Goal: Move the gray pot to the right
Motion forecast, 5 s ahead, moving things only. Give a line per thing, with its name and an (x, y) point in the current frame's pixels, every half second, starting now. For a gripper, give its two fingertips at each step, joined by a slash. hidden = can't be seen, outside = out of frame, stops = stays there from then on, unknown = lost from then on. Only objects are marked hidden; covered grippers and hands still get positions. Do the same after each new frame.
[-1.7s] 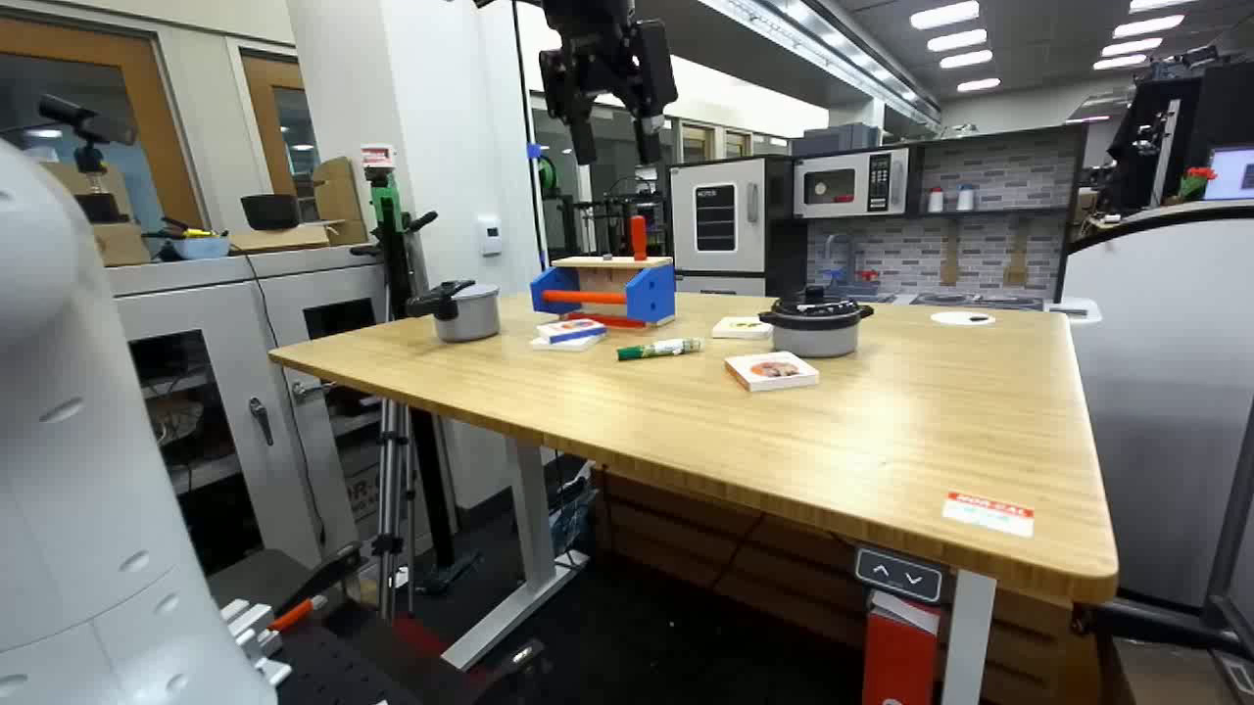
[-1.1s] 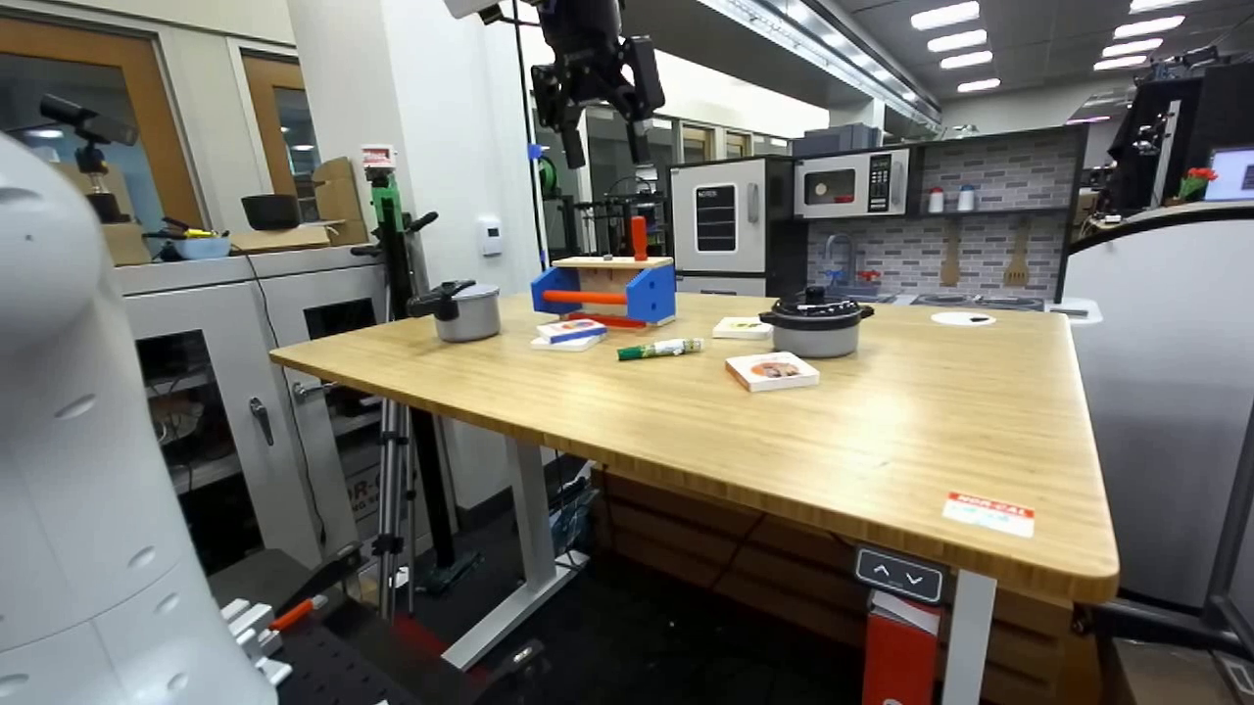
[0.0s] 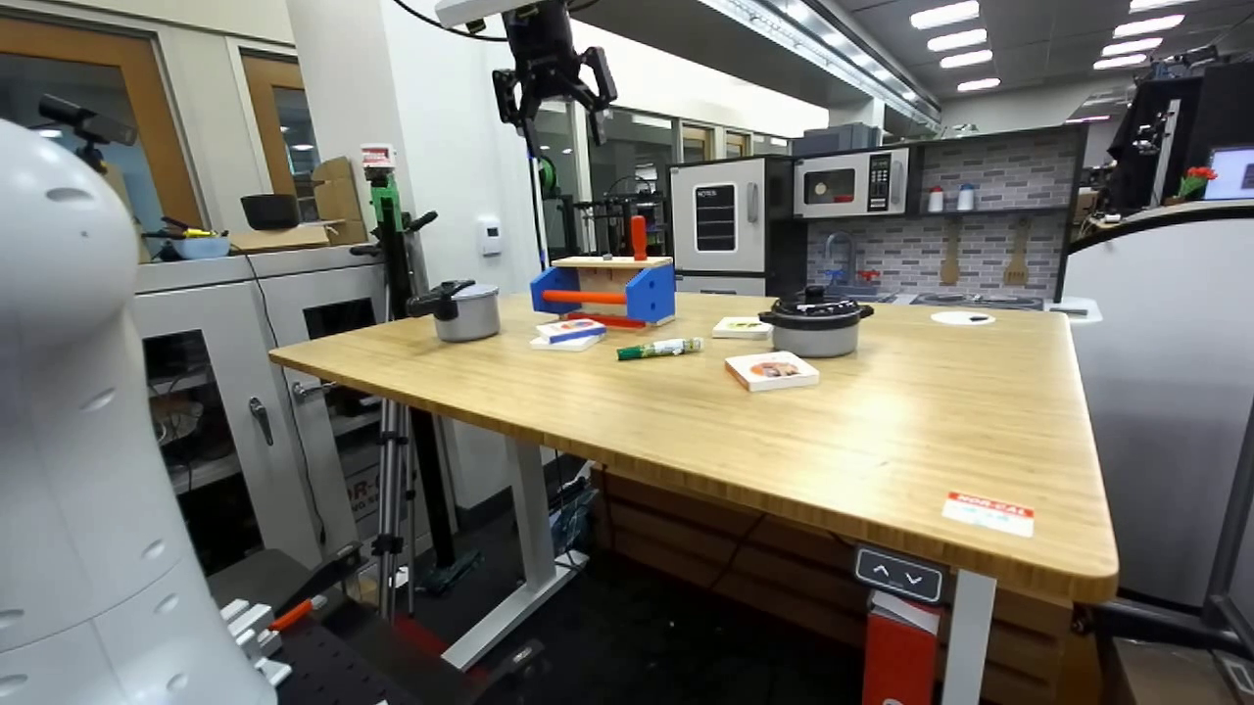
gripper: (599, 145)/(540, 156) (571, 137)/(509, 145) (528, 153)/(464, 158) (522, 161)/(460, 166) (523, 162)/(460, 168) (473, 165)/(410, 169) (450, 176)/(387, 179) (443, 195)/(384, 195) (409, 195)/(349, 188) stops

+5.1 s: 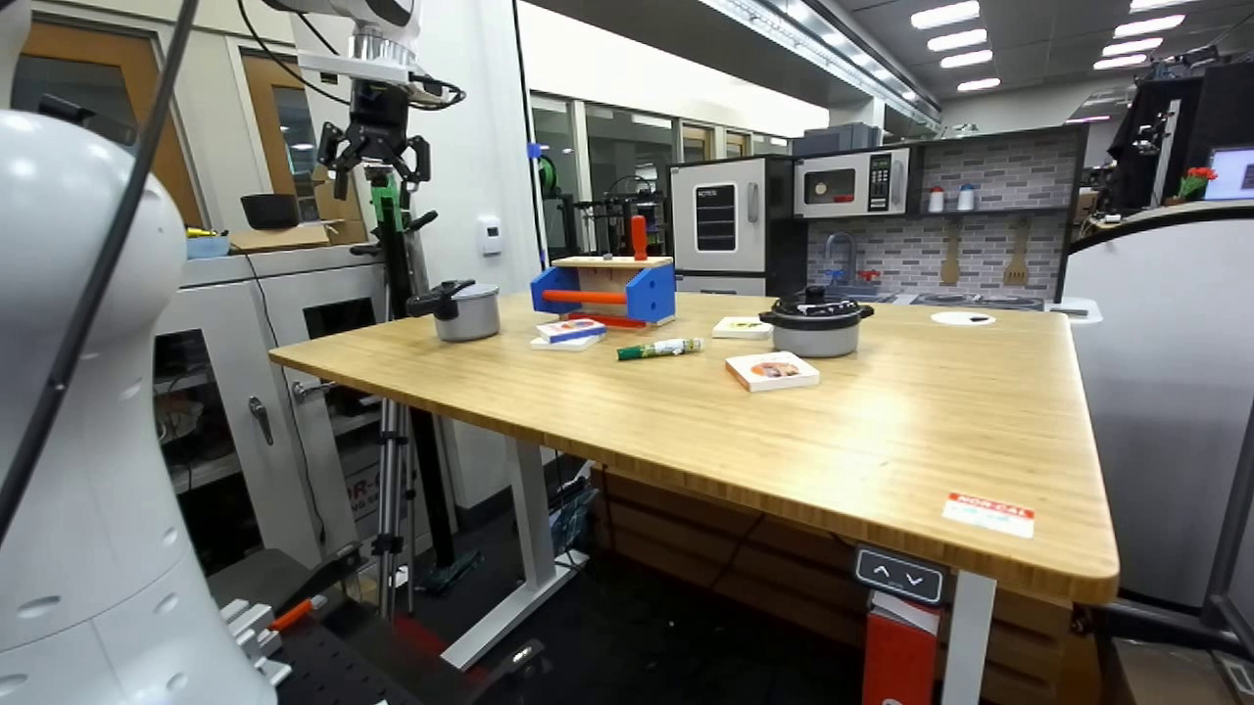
gripper: (403, 210)/(345, 201) (374, 225)/(321, 215) (407, 236)/(355, 230) (432, 249)/(381, 245) (430, 257)/(378, 253) (432, 277)/(381, 272) (435, 292)/(385, 286) (442, 304)/(393, 298) (442, 308)/(393, 300) (440, 293)/(390, 286) (428, 299)/(393, 294)

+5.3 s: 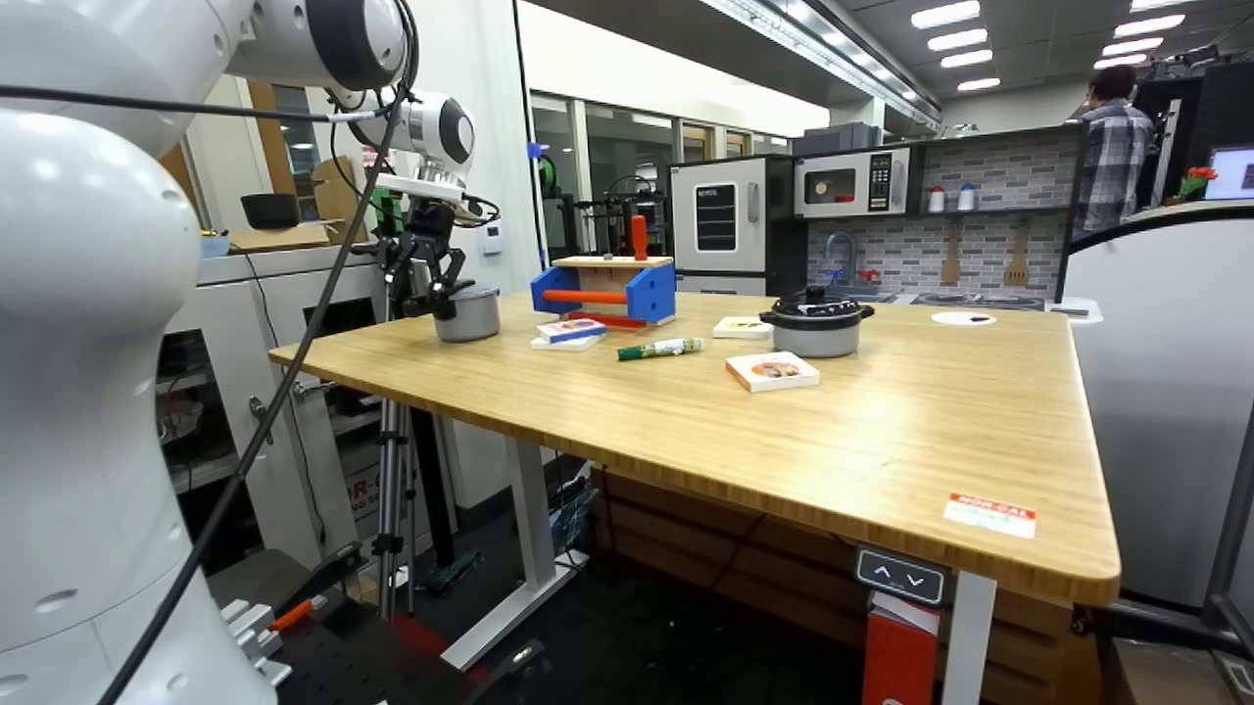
gray pot with long black handle: (462, 309) (458, 311) (458, 299) (466, 285) (480, 274) (493, 263) (511, 265) (518, 270) stops
gripper: (428, 305)/(395, 299) (434, 316)/(406, 311) (439, 303)/(421, 299) (444, 277)/(427, 274) (458, 247)/(441, 244) (449, 255)/(433, 251) (465, 267)/(451, 262) (464, 268)/(451, 264) (460, 266)/(448, 260) (449, 268)/(439, 261) (446, 272)/(441, 264)

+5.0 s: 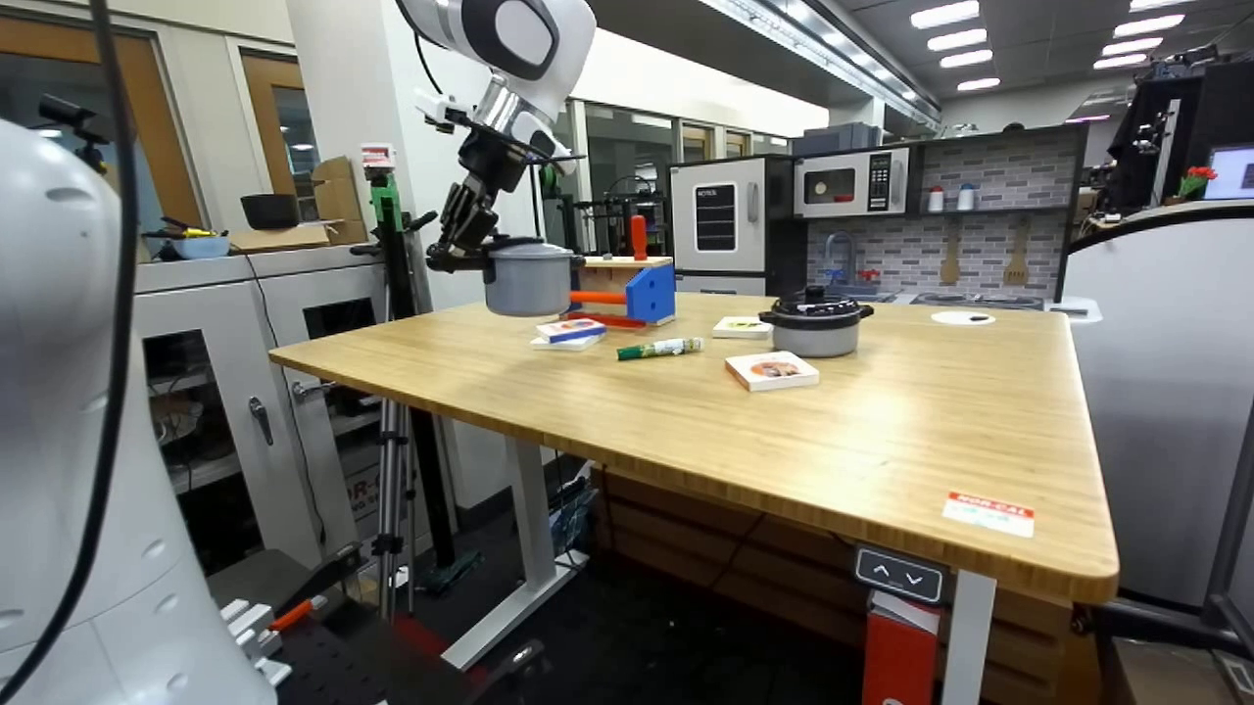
gray pot with long black handle: (521, 274) (523, 277) (519, 284) (530, 267) (536, 273) (546, 280) (556, 287) (564, 295) (563, 314) (561, 332) (561, 340)
gripper: (446, 272)/(441, 264) (442, 270)/(441, 263) (434, 280)/(434, 274) (442, 267)/(443, 262) (446, 273)/(448, 267) (473, 274)/(473, 267) (493, 271)/(492, 262) (477, 296)/(477, 287) (472, 314)/(473, 305) (474, 329)/(475, 319) (476, 338)/(477, 328)

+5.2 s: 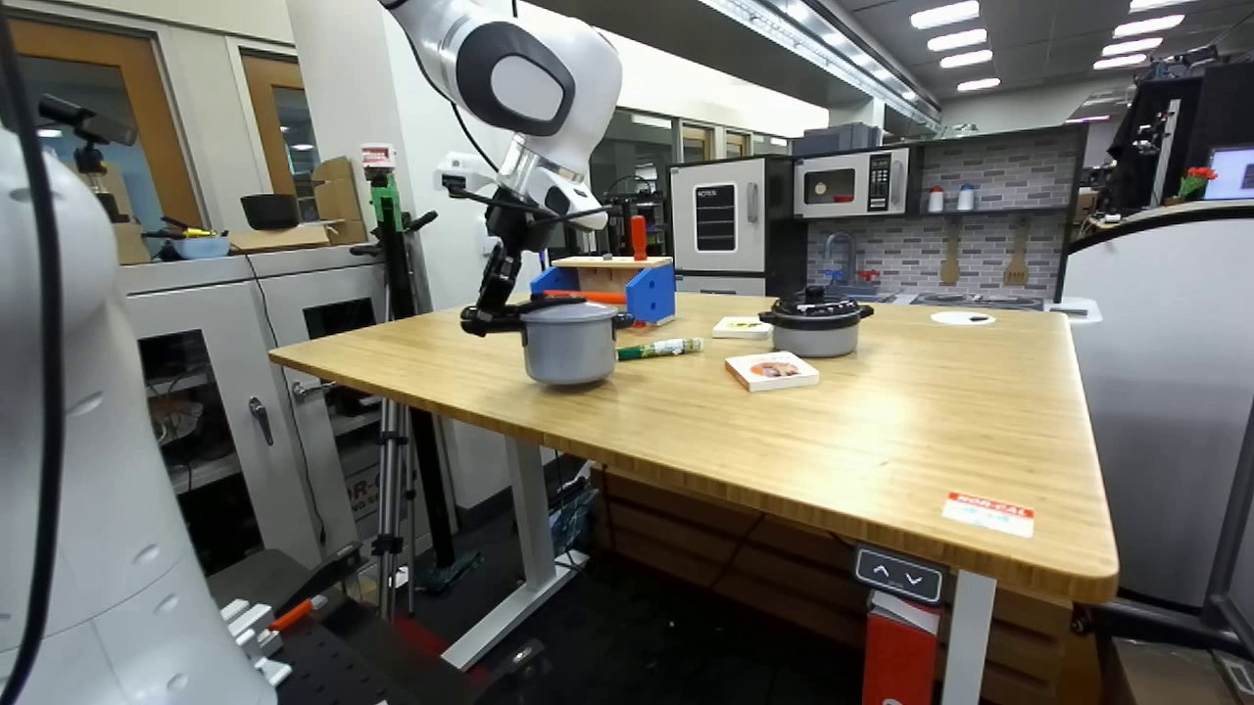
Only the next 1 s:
gripper: (478, 335)/(479, 325) (480, 327)/(481, 306) (472, 311)/(473, 283)

